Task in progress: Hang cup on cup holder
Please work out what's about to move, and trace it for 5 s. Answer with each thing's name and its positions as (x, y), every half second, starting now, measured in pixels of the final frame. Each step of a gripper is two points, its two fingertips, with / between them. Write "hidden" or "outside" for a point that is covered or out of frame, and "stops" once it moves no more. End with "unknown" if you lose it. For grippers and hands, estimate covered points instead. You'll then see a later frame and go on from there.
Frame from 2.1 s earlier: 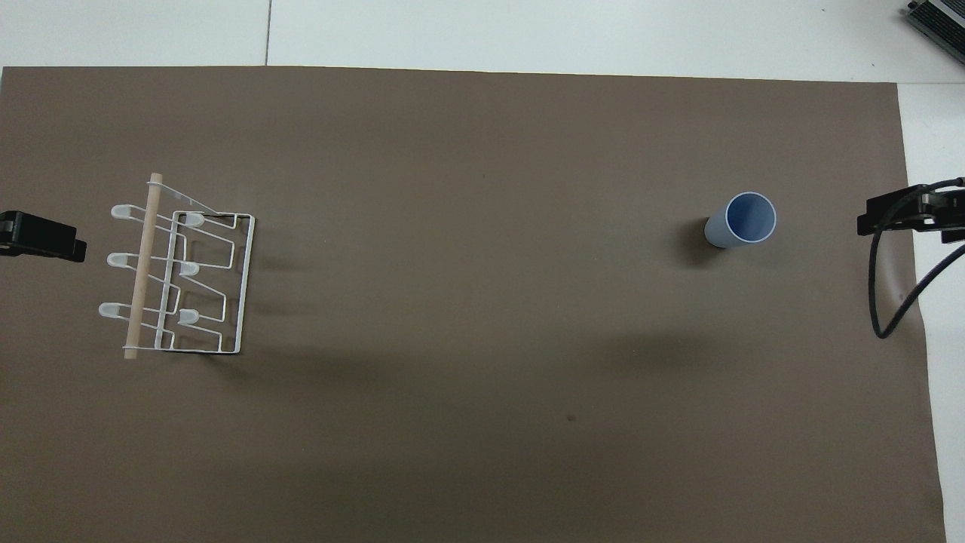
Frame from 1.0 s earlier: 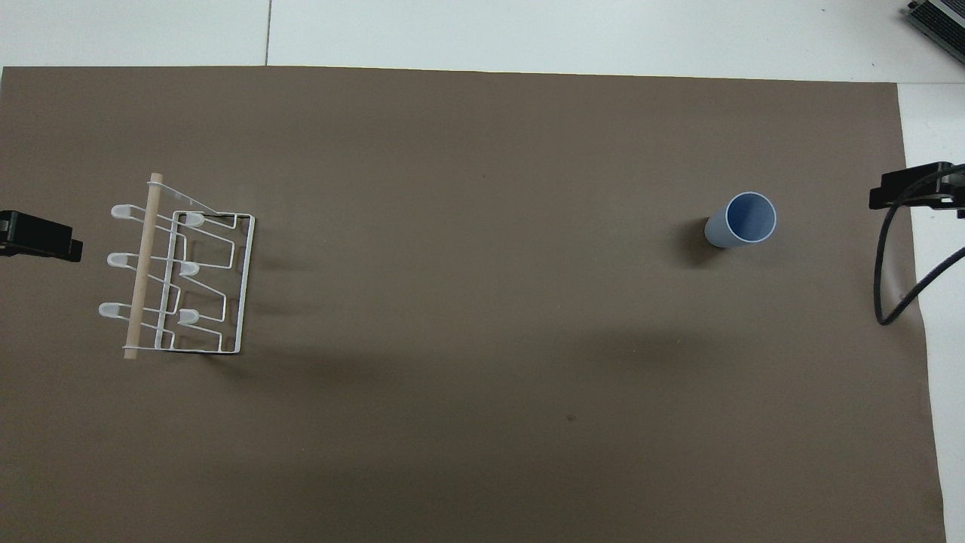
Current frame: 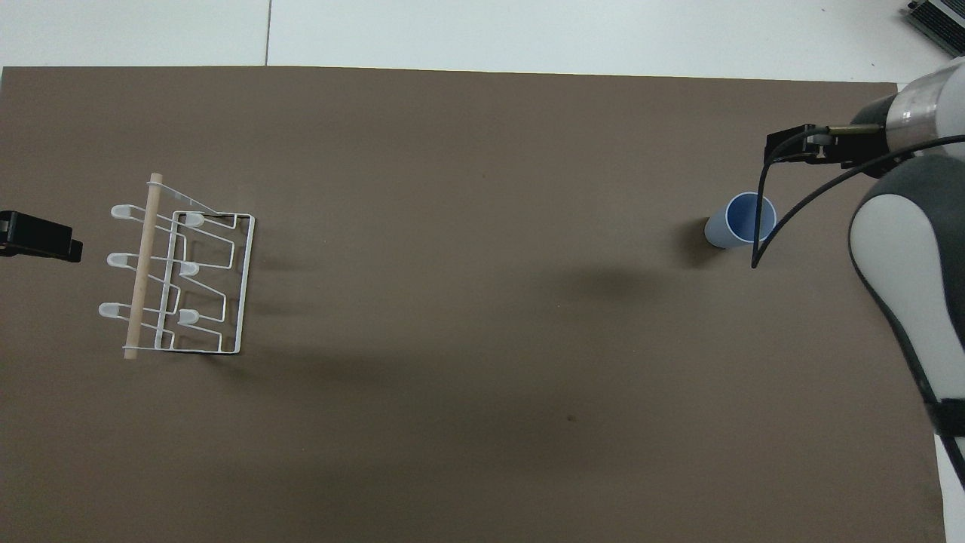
blue cup: (740, 220) (740, 220) (740, 220) (740, 220) (740, 220) (740, 220) (740, 220) (740, 220) (743, 213) (757, 188) (738, 167)
robot's left gripper: (67, 249)/outside (67, 249)/outside (67, 249)/outside (67, 249)/outside (67, 249)/outside (67, 249)/outside (67, 249)/outside (67, 249)/outside (67, 249)/outside (96, 251)/(11, 245) (92, 243)/(6, 247)
robot's right gripper: (841, 158)/(768, 154) (773, 176)/(710, 175) (751, 203)/(693, 202) (750, 216)/(694, 217) (744, 224)/(690, 225) (728, 224)/(689, 226) (717, 223)/(700, 225) (714, 223)/(711, 223) (716, 217)/(713, 217) (741, 194)/(738, 194) (722, 171)/(719, 171)

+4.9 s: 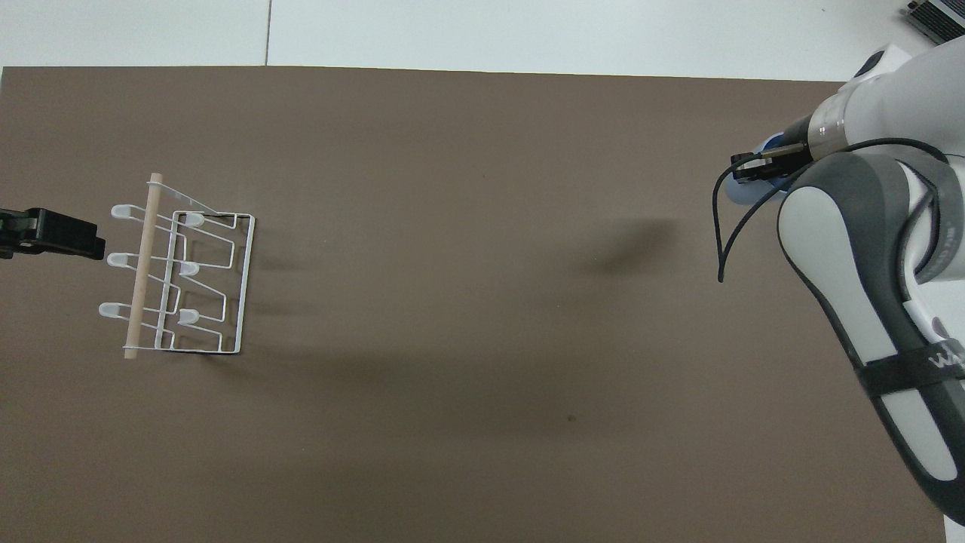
blue cup: (763, 169) (659, 161) (534, 162) (444, 153) (401, 173) (384, 183) (379, 187) (375, 189) (358, 189) (279, 183) hidden
robot's left gripper: (90, 247)/(5, 246) (131, 214)/(60, 258) (271, 186)/(244, 276) (315, 145)/(321, 235) (347, 104)/(355, 188) (368, 123)/(373, 204) (371, 153)/(374, 229) (371, 156)/(373, 222) (342, 157)/(342, 221) (260, 146)/(255, 207) (172, 156)/(156, 213)
robot's right gripper: (745, 174)/(741, 175) (641, 162)/(638, 162) (501, 159)/(497, 157) (430, 127)/(427, 123) (384, 152)/(381, 149) (377, 156)/(374, 153) (368, 162)/(365, 159) (366, 164)/(364, 160) (380, 167)/(362, 143) (400, 173)/(364, 124) (535, 149)/(498, 118)

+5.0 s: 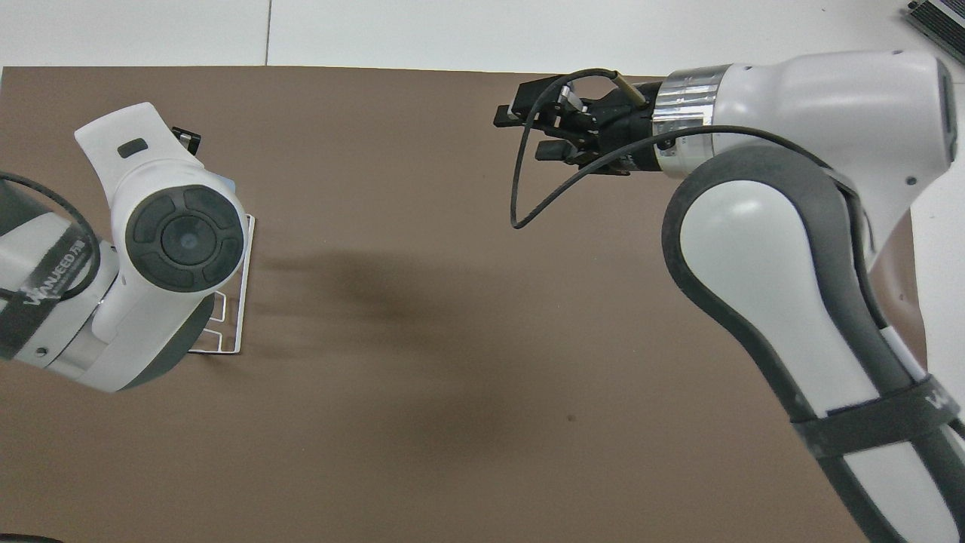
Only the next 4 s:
blue cup: hidden (106, 190) (126, 205) (199, 220) (219, 227) stops
robot's left gripper: (167, 156)/(151, 212) (117, 160)/(100, 215) (138, 178)/(117, 228) (137, 170)/(111, 233) (136, 152)/(100, 215) (138, 156)/(69, 211) (159, 206)/(64, 223) (97, 248)/(2, 241) (78, 262)/outside
robot's right gripper: (543, 149)/(505, 118) (656, 158)/(603, 151) (760, 189)/(700, 186) (848, 208)/(771, 208) (938, 222)/(855, 223) (922, 238)/(843, 239) (932, 241)/(852, 241) (904, 238)/(825, 240) (901, 238)/(824, 240)

